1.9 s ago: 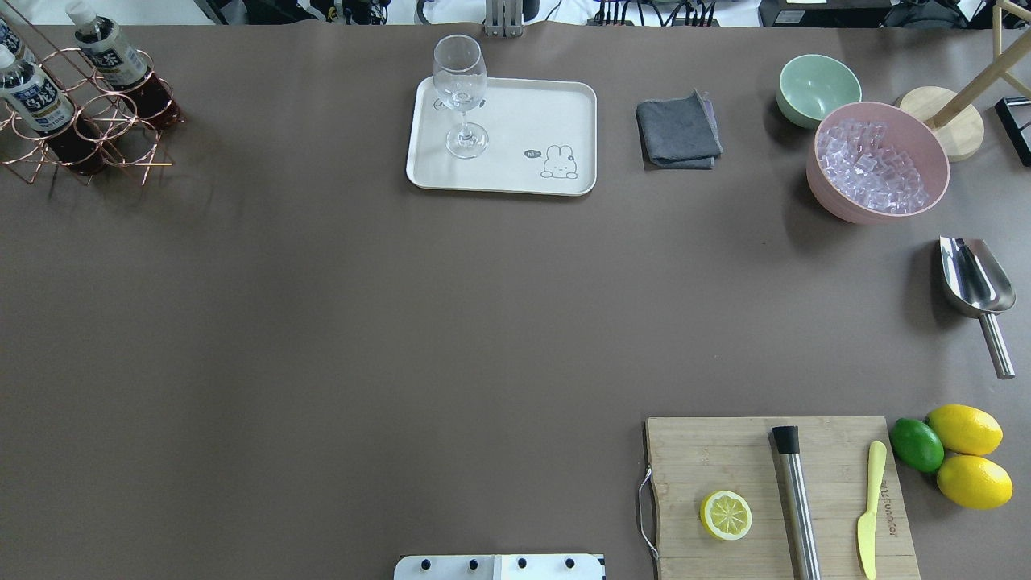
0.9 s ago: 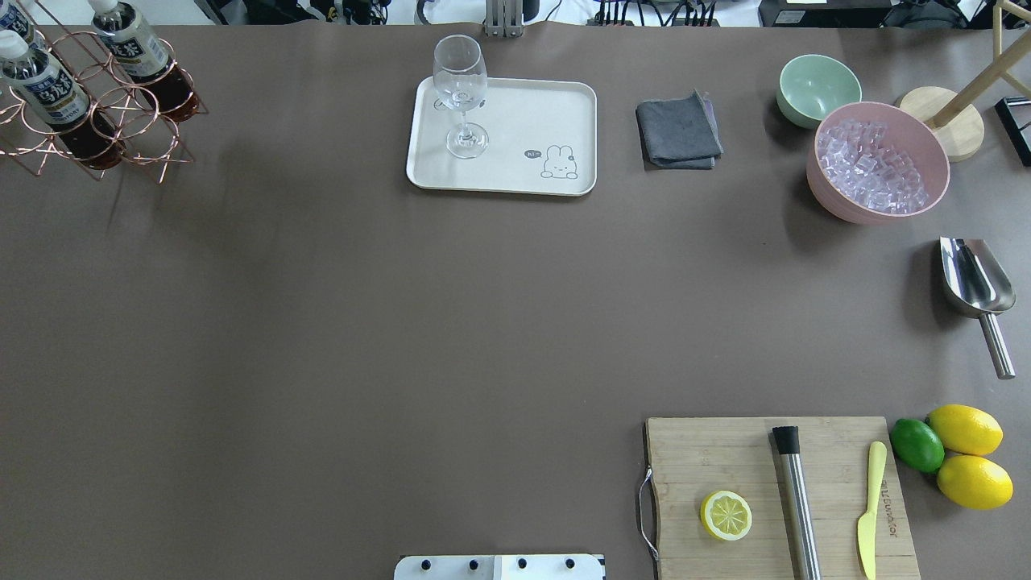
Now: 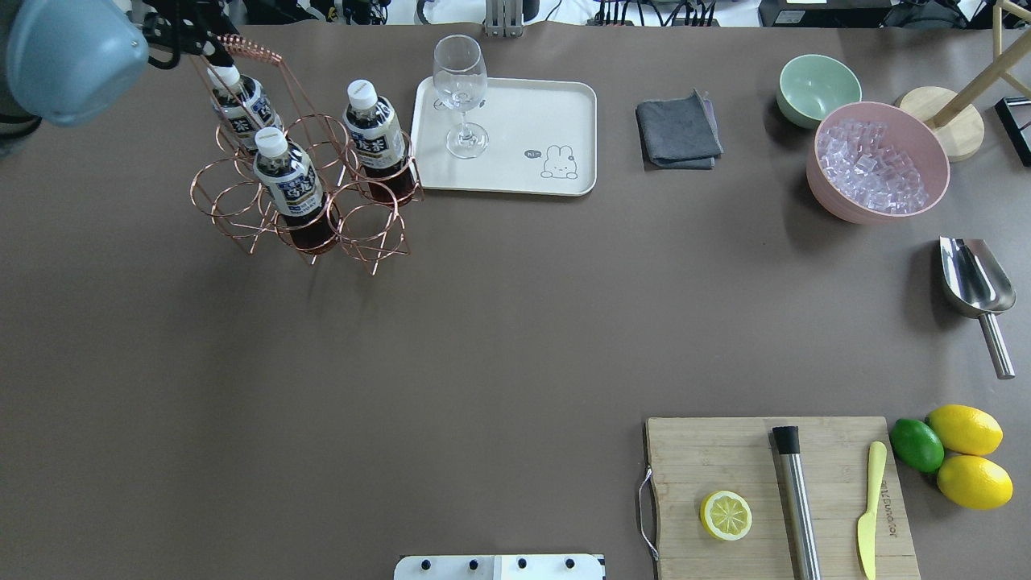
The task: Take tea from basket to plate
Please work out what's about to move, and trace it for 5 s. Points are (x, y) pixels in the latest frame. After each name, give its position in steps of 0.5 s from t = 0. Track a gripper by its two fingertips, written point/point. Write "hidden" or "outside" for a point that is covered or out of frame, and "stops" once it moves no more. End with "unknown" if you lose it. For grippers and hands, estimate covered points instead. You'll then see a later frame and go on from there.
copper wire basket: (304, 177) (398, 250) (435, 282) (488, 309) (499, 314) stops
tea bottle with white cap: (379, 145) (470, 211) (510, 247) (557, 275) (567, 280) stops
tea bottle with white cap: (296, 193) (390, 264) (432, 298) (480, 333) (490, 340) stops
tea bottle with white cap: (250, 118) (340, 191) (381, 229) (426, 257) stops
robot's left gripper: (279, 71)/(273, 88) (378, 142)/(373, 161) (452, 205)/(449, 224) (477, 231)/(475, 251) (478, 233)/(476, 252) (478, 231)/(476, 250) (478, 228)/(476, 248) (477, 225)/(475, 244) stops
robot's right gripper: outside outside (978, 238)/outside (905, 185)/(955, 184) (790, 142)/(839, 127) (696, 149)/(744, 125) (611, 193)/(663, 164) (579, 240)/(636, 206) (557, 282)/(613, 245) (556, 278)/(608, 242) (546, 257)/(594, 224)

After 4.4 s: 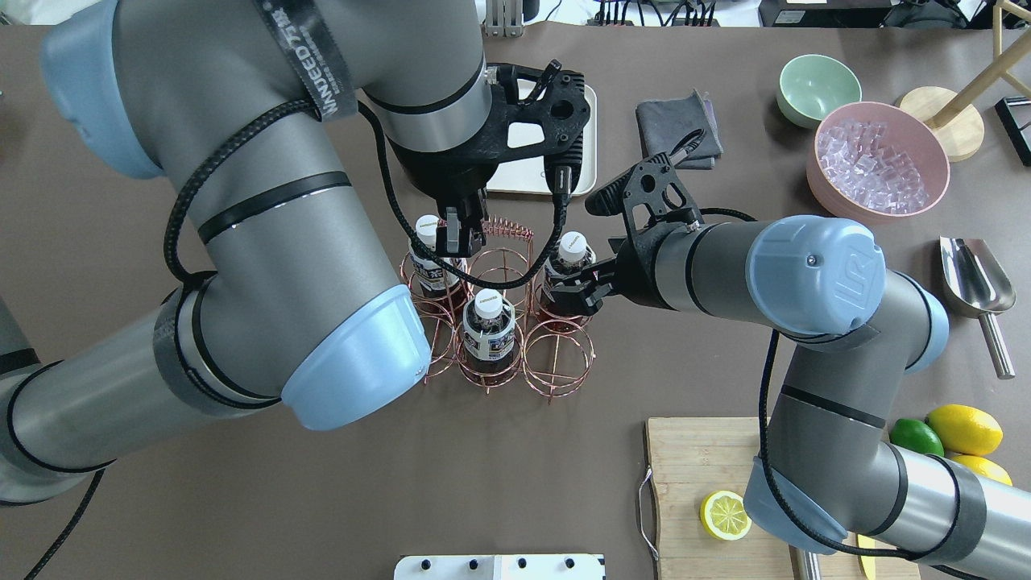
tea bottle with white cap: (565, 277) (565, 277) (566, 275) (569, 269) (575, 249) (590, 225) (644, 186) (696, 148) (700, 107) (701, 70) (673, 51)
robot's right gripper: (557, 282)/(609, 246) (547, 259)/(596, 225) (549, 255)/(585, 230) (564, 235)/(585, 221) (563, 191)/(586, 178) (578, 169)/(602, 157) (624, 123)/(649, 113) (698, 83)/(721, 73) (714, 39)/(737, 30) outside (631, 3)/outside

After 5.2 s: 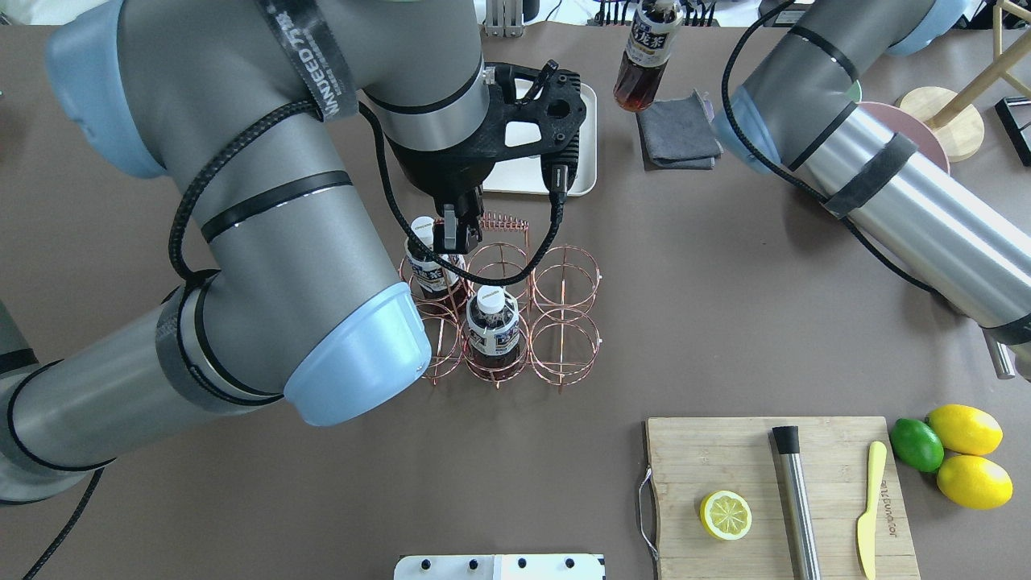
copper wire basket: (501, 303) (486, 264) (461, 227) (348, 170) (169, 136) (78, 108) (43, 101) (43, 106) (48, 113) (60, 114) (68, 118)
tea bottle with white cap: (649, 47) (592, 48) (584, 53) (566, 79) (562, 89) stops
tea bottle with white cap: (495, 330) (480, 288) (457, 253) (340, 191) (153, 147) (53, 118) (18, 116) (18, 118) (24, 121) (32, 119) (39, 119)
tea bottle with white cap: (432, 261) (418, 231) (393, 195) (277, 133) (95, 88) (8, 69) hidden hidden (2, 87) stops
robot's left gripper: (469, 218)/(467, 237) (437, 161)/(436, 181) (335, 62)/(334, 83) outside/(179, 14) outside outside outside outside outside outside outside
robot's right gripper: (608, 2)/outside outside (568, 14)/(590, 12) (555, 39)/(577, 36) (547, 45)/(586, 39) (558, 16)/(624, 7) outside (867, 110)/(944, 104) (965, 192)/outside outside outside

